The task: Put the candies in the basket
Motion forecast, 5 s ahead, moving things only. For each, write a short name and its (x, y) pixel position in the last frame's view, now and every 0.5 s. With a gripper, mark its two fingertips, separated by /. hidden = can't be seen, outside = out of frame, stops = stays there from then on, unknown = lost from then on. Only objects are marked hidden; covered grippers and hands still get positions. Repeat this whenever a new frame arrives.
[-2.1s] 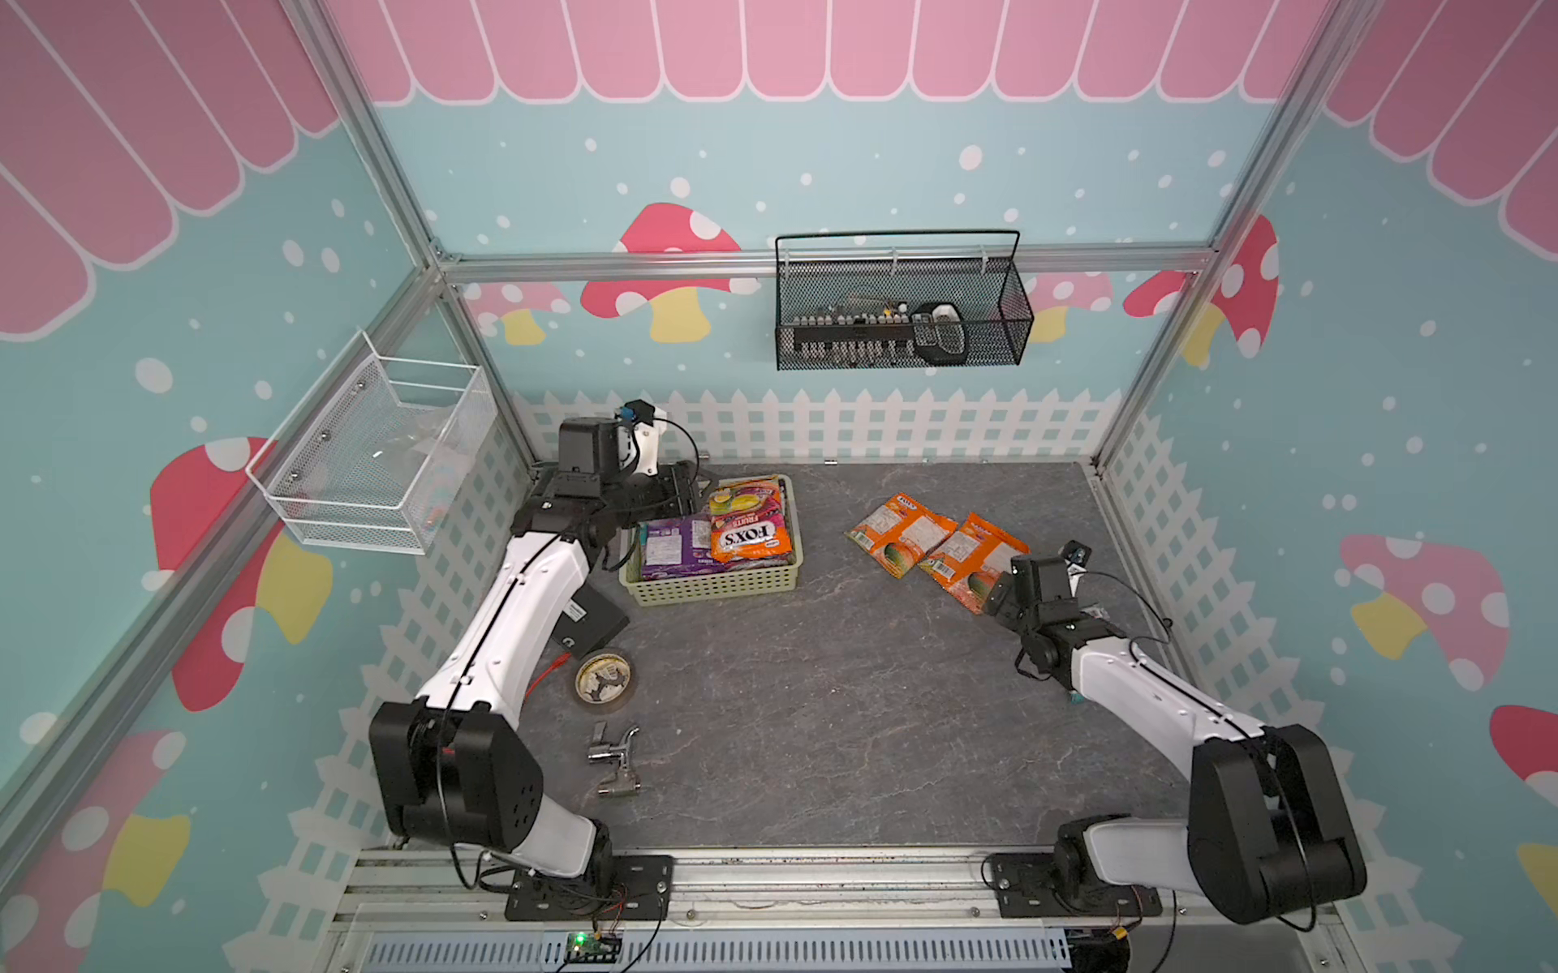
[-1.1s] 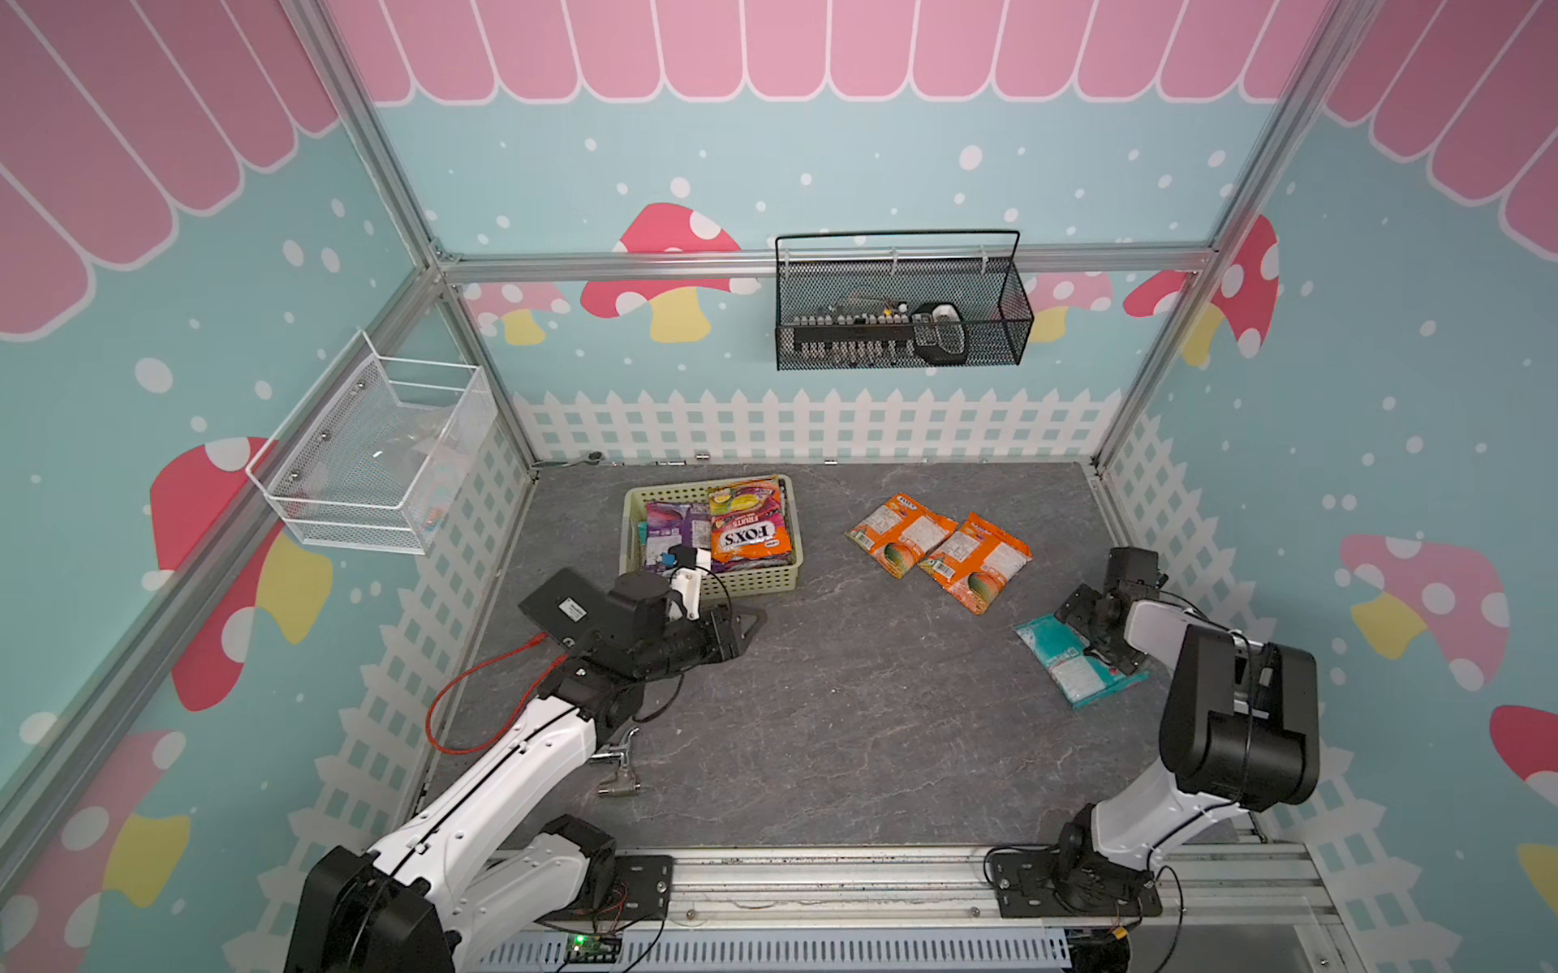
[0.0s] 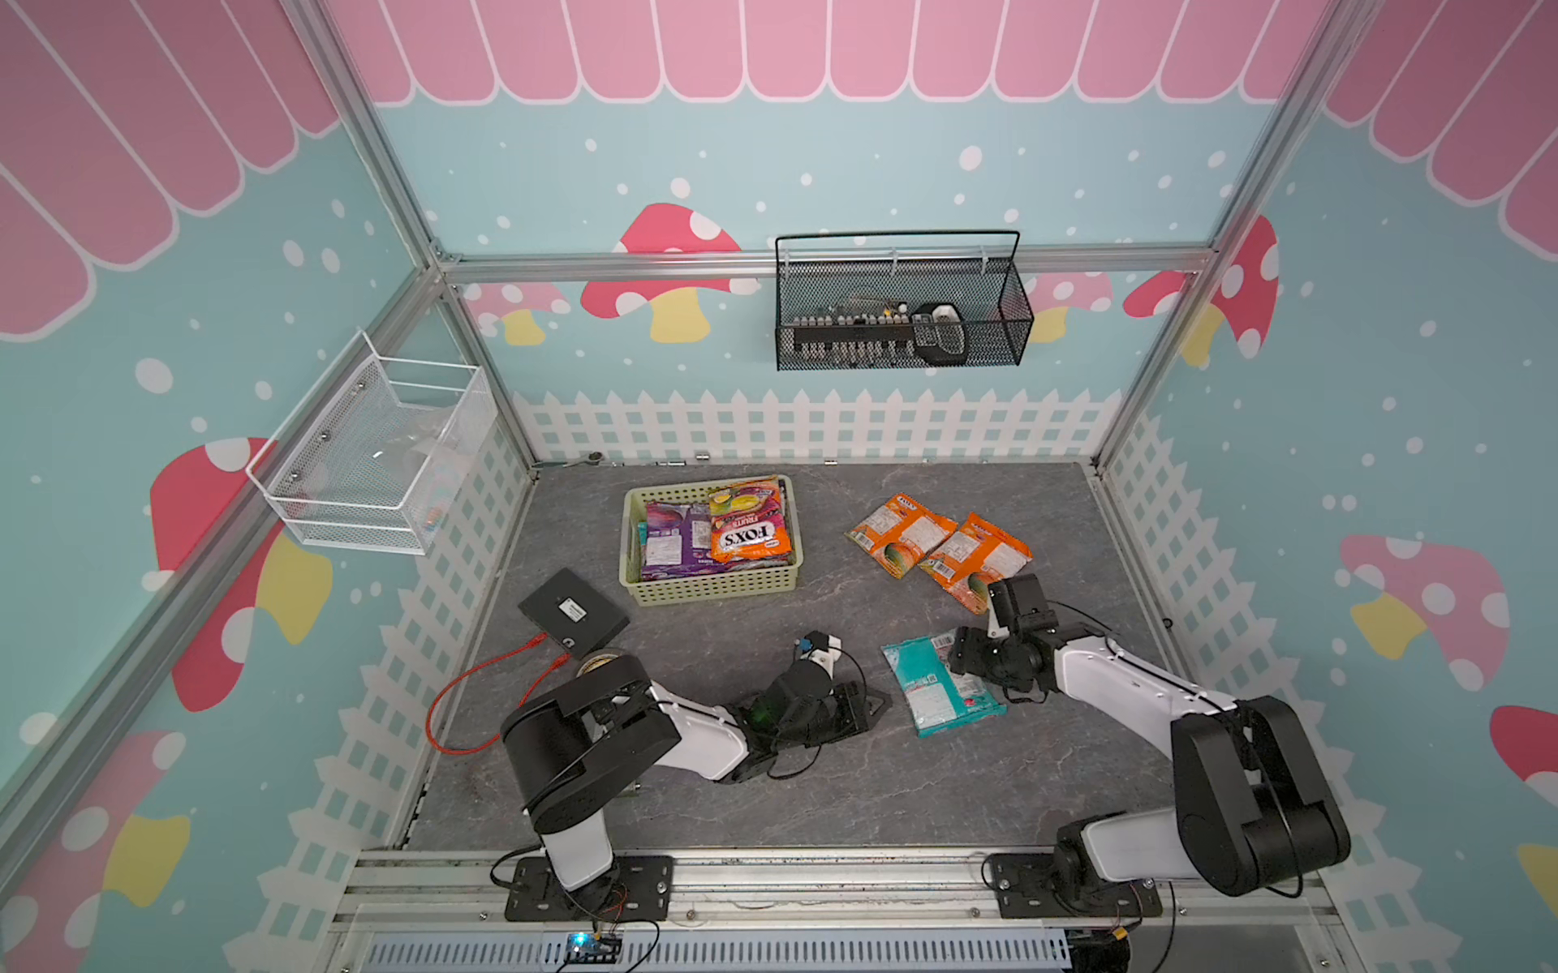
teal candy bag: (942, 684) (925, 686) (920, 679) (911, 667) (848, 605) (751, 523) (695, 531) (681, 538) stops
robot's left gripper: (872, 708)/(891, 701) (885, 705)/(903, 697) (893, 692)/(894, 691) (884, 671)/(885, 671) (839, 599)/(841, 598) (739, 515)/(741, 515) (676, 513)/(678, 513) (653, 530)/(655, 530) (634, 528)/(657, 526) (642, 510)/(675, 500) (675, 588)/(721, 576)
robot's right gripper: (951, 656)/(992, 669) (932, 669)/(962, 676) (923, 667)/(950, 674) (931, 651)/(974, 664) (930, 576)/(980, 588) (911, 598)/(961, 600) (900, 605)/(951, 601) (901, 604)/(952, 600) (901, 605)/(952, 600) (914, 592)/(967, 597) (983, 570)/(1011, 587)

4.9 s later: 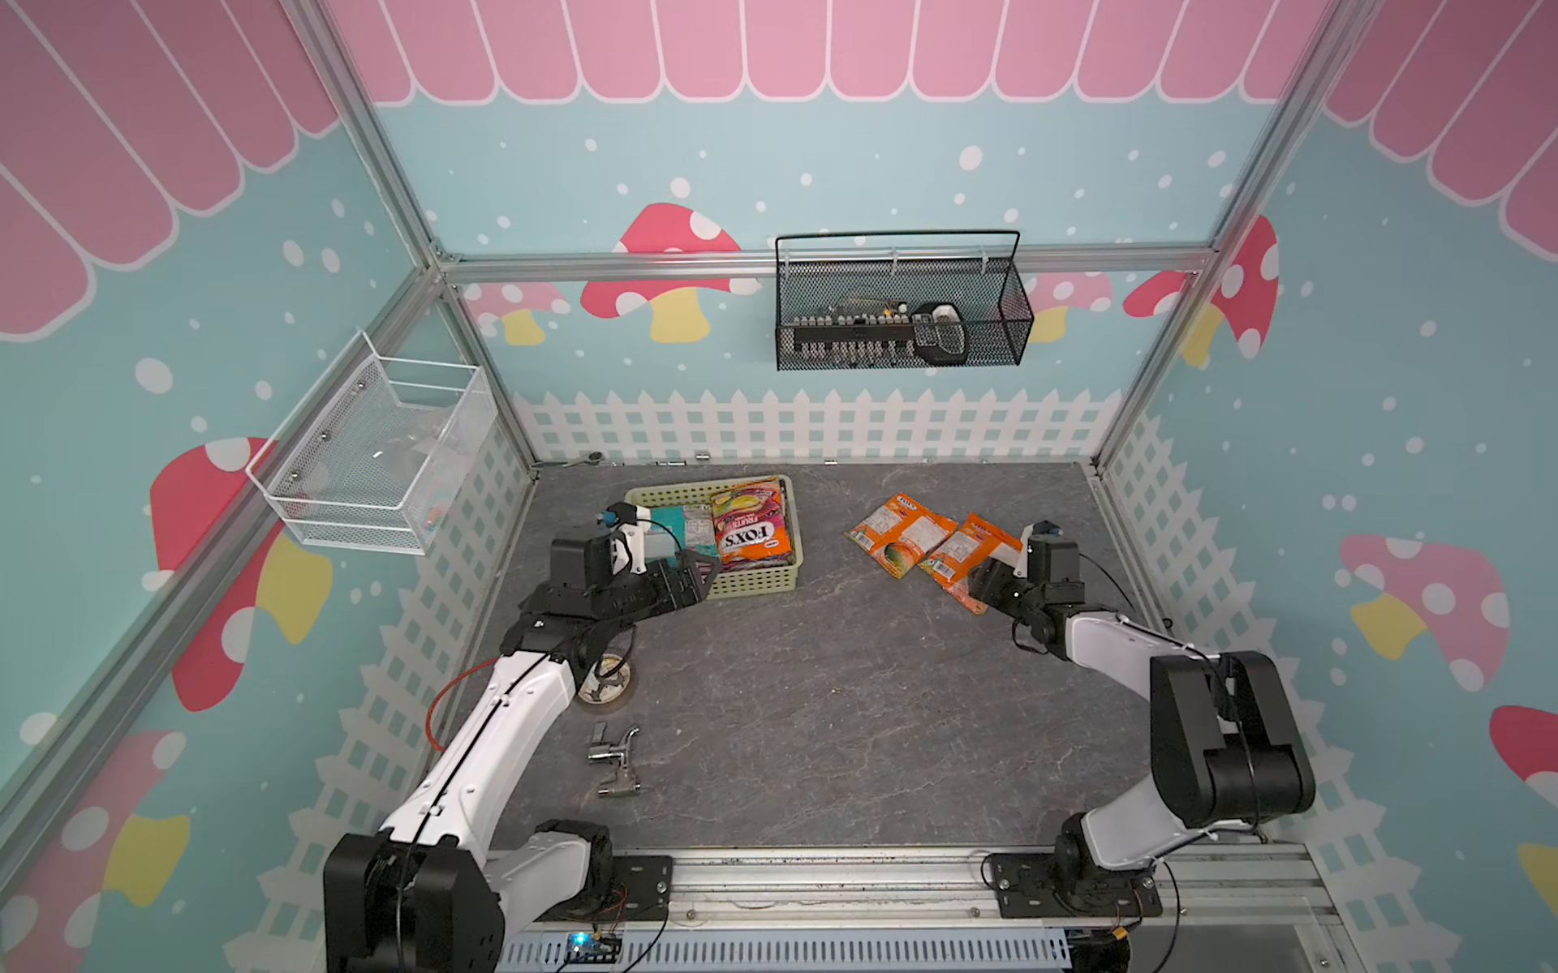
orange candy bag: (976, 562) (976, 560) (973, 558) (993, 555) (912, 574) (828, 556) (770, 532) (745, 520) stops
robot's left gripper: (670, 579)/(717, 564) (680, 602)/(724, 594) (679, 601)/(724, 594) (684, 599)/(722, 589) (736, 623)/(765, 611) (721, 607)/(751, 592) (653, 594)/(698, 571) (651, 604)/(697, 582) stops
robot's right gripper: (971, 572)/(1005, 589) (980, 575)/(1006, 595) (985, 571)/(995, 581) (1000, 562)/(1001, 563) (936, 571)/(938, 571) (839, 569)/(840, 568) (784, 526)/(785, 525) (765, 512)/(767, 512) (773, 516)/(775, 515) (779, 520)/(780, 520) (801, 520)/(828, 518)

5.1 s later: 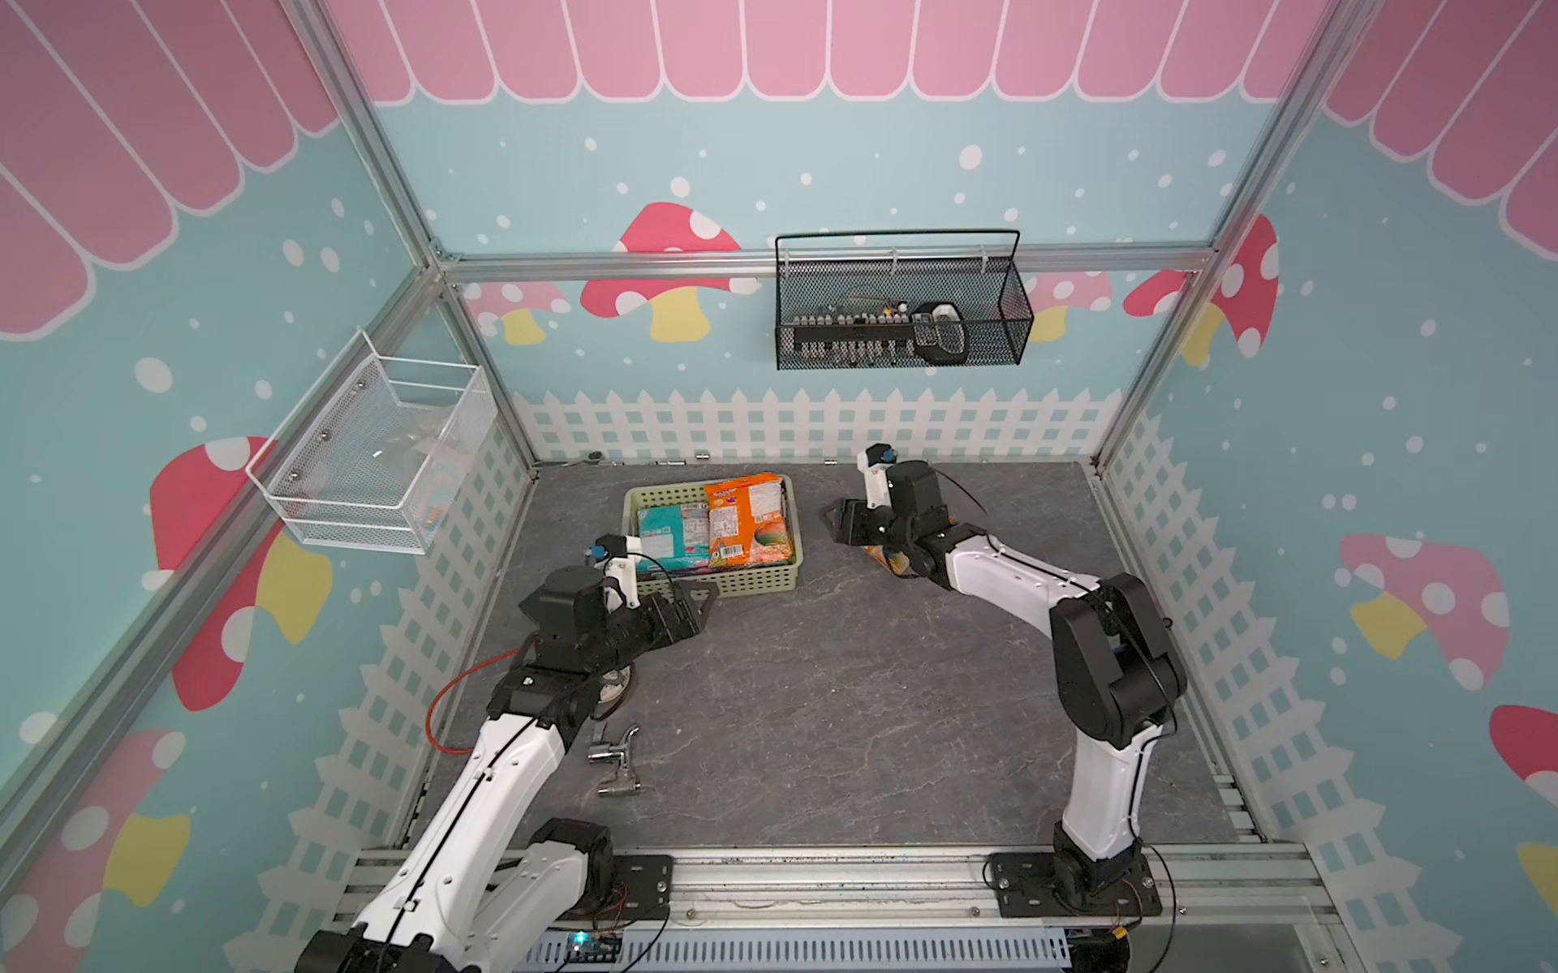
orange candy bag: (898, 530) (898, 530) (898, 530) (894, 530) (889, 567) (848, 638) (828, 669) (828, 669) (825, 658) (807, 603) (727, 551)
robot's left gripper: (669, 604)/(715, 589) (702, 608)/(748, 603) (700, 606)/(747, 602) (699, 605)/(746, 601) (716, 609)/(756, 604) (764, 659)/(790, 653) (775, 671)/(795, 664) (796, 672)/(805, 668) (799, 662)/(805, 660) (789, 576)/(795, 574) (687, 512)/(694, 510)
robot's right gripper: (822, 512)/(851, 512) (895, 523)/(926, 539) (897, 540)/(924, 557) (908, 549)/(909, 550) (904, 576)/(906, 576) (869, 668)/(870, 668) (860, 682)/(862, 682) (860, 681)/(861, 681) (859, 666)/(881, 661) (893, 591)/(944, 585) (903, 607)/(958, 603)

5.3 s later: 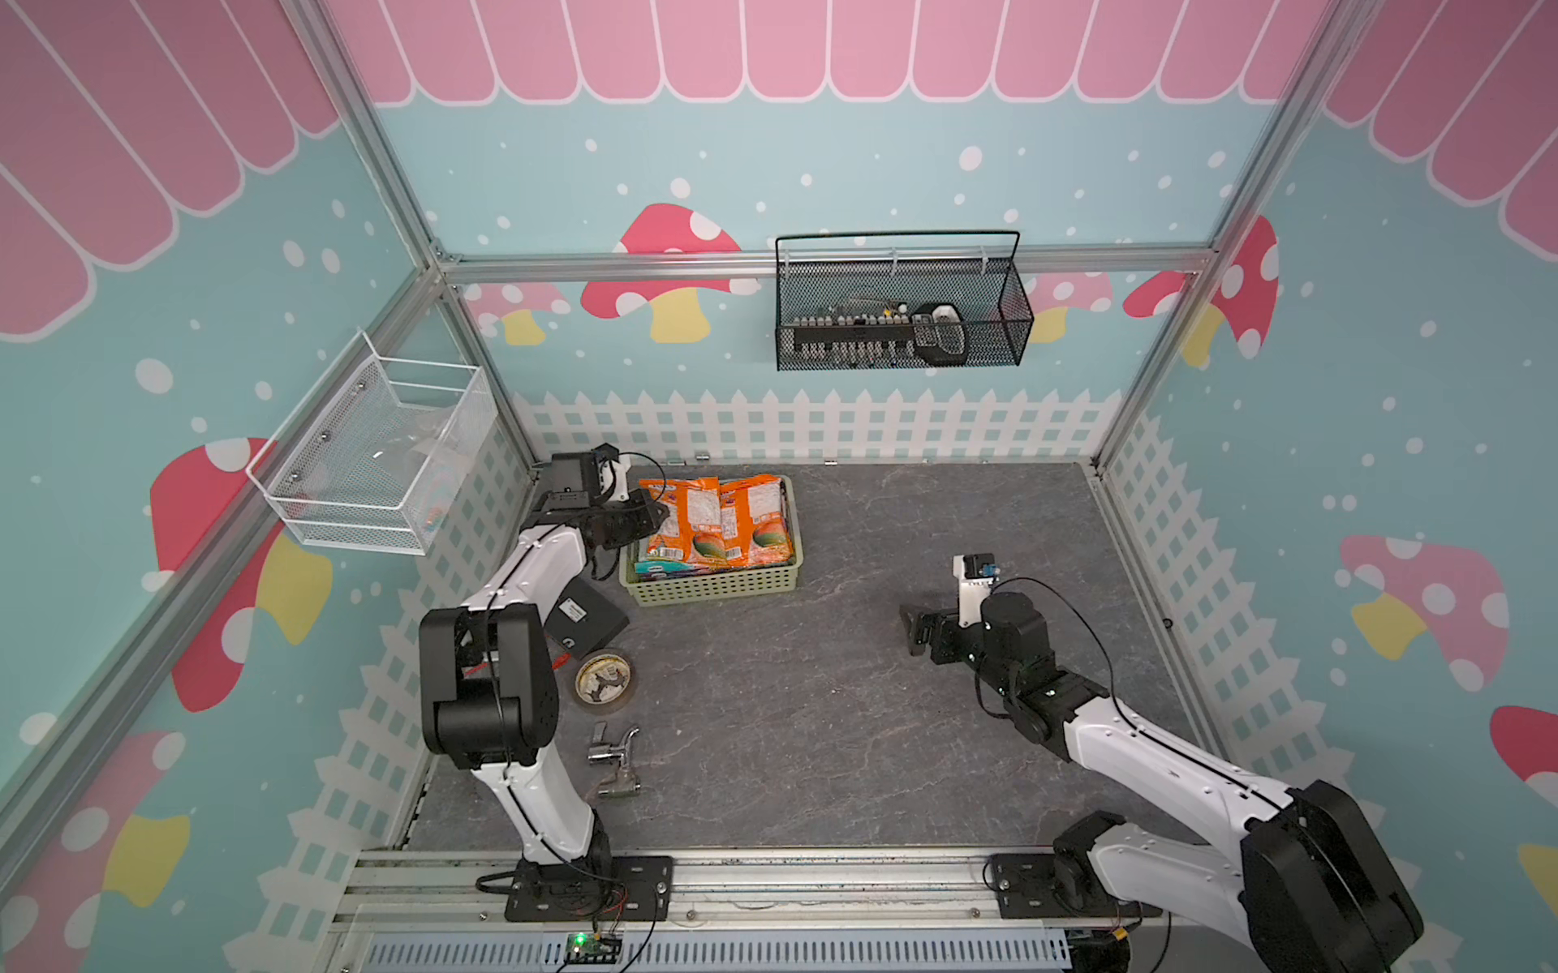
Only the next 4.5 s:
robot's left gripper: (660, 513)/(666, 511) (648, 524)/(654, 522) (640, 527)/(652, 523) (627, 526)/(655, 514) (657, 540)/(711, 528) (622, 602)/(686, 602) (607, 596)/(670, 597) (621, 587)/(681, 593) (607, 572)/(668, 571) (606, 572)/(668, 571)
robot's right gripper: (902, 607)/(957, 602) (900, 609)/(954, 604) (899, 609)/(954, 603) (901, 608)/(956, 602) (928, 579)/(990, 576) (979, 564)/(1047, 565) (998, 584)/(1063, 583) stops

